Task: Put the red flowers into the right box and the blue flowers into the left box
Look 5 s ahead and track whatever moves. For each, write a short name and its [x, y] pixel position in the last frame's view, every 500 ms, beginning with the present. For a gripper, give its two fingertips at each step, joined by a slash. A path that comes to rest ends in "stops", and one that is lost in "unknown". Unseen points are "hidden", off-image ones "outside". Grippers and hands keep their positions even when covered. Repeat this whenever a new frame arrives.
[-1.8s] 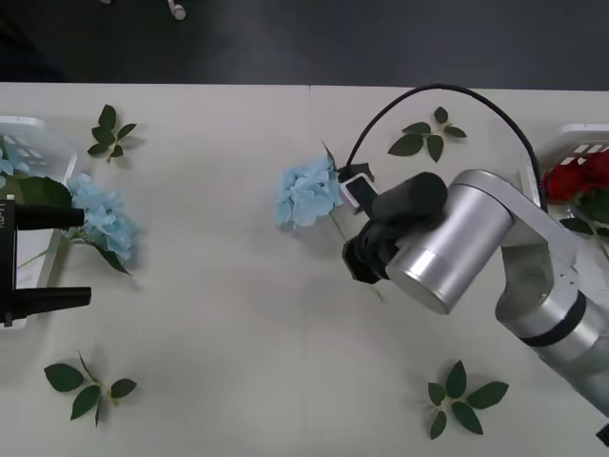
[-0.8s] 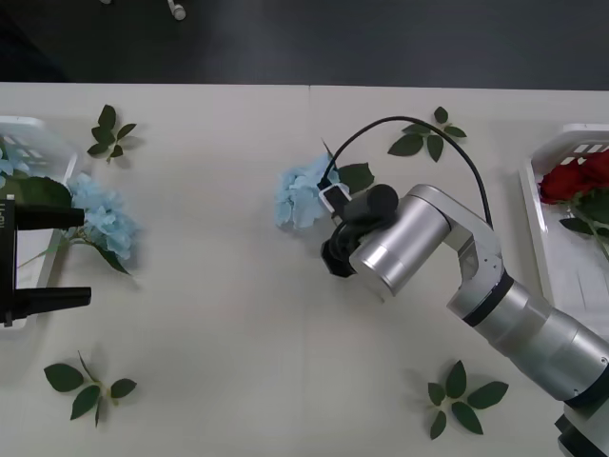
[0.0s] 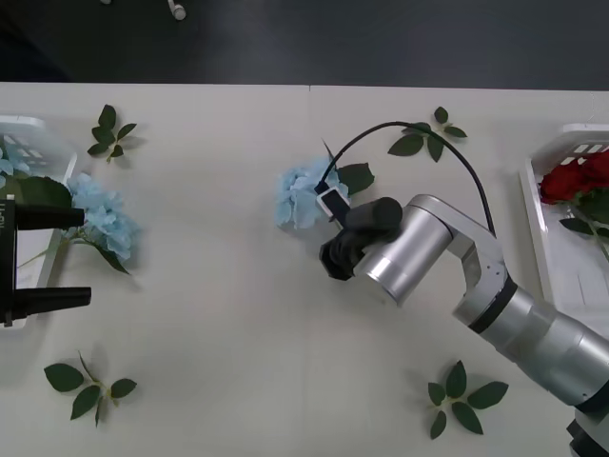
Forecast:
blue hydrangea flower: [321, 197] [321, 197] [321, 197] [333, 175] [337, 128] [293, 121] [249, 114] [193, 128] [125, 139] [105, 142] [97, 143]
robot's left gripper: [88, 290]/[83, 222] [88, 290]/[83, 222] [88, 290]/[83, 222] [88, 290]/[83, 222] [88, 290]/[83, 222] [90, 290]/[84, 222] [115, 297]/[117, 233] [124, 296]/[133, 244] [157, 301]/[167, 253] [183, 302]/[190, 256] [208, 286]/[210, 263]
robot's right gripper: [328, 259]/[358, 239] [341, 259]/[360, 246] [352, 250]/[352, 250] [374, 235]/[375, 235] [415, 208]/[415, 208] [361, 203]/[362, 203] [287, 218]/[287, 218] [240, 219]/[240, 218] [192, 223]/[193, 223] [158, 227]/[158, 227] [157, 227]/[157, 227]

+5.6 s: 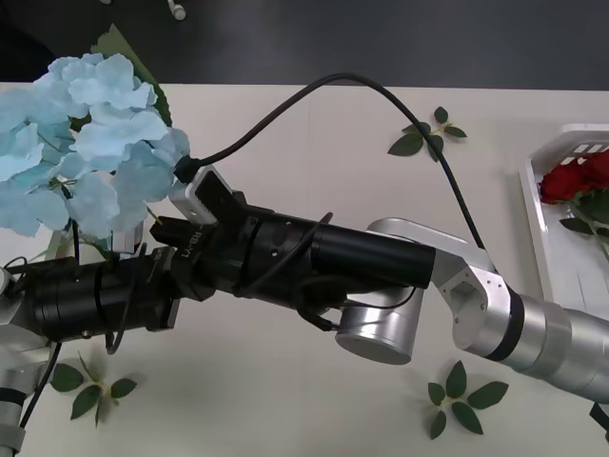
blue hydrangea flower: [88, 145] [128, 128] [201, 126] [245, 120] [254, 105] [195, 92] [90, 68] [36, 82] [8, 91] hidden hidden
robot's left gripper: [220, 276]/[220, 275] [220, 275]/[220, 275] [219, 273]/[219, 273] [220, 269]/[220, 269] [220, 269]/[220, 268] [210, 262]/[210, 262] [133, 249]/[133, 249] [38, 260]/[38, 260] outside outside outside
robot's right gripper: [159, 227]/[159, 227] [166, 224]/[167, 223] [218, 225]/[218, 225] [226, 225]/[226, 225] [209, 240]/[230, 216] [208, 258]/[251, 206] [294, 234]/[337, 189] [362, 230]/[378, 175] [444, 281]/[435, 224] [483, 275]/[466, 213] [516, 263]/[499, 197]

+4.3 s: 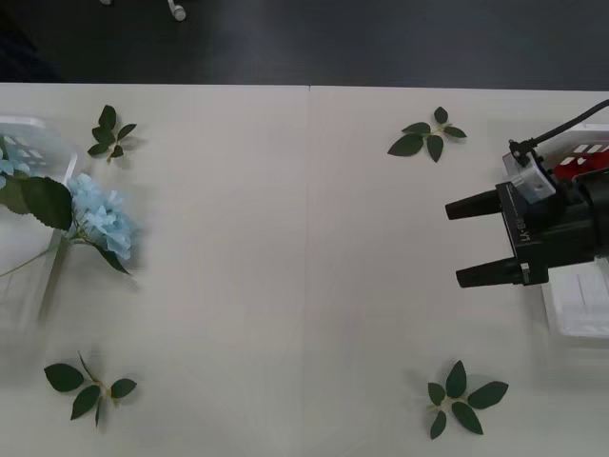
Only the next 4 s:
blue hydrangea flower: hidden hidden hidden hidden [40, 171] [79, 173] stops
robot's left gripper: outside outside outside outside outside outside [48, 314]/[13, 272] [88, 312]/[69, 249] [116, 295]/[102, 230]
robot's right gripper: [457, 275]/[447, 217] [514, 265]/[495, 198] stops

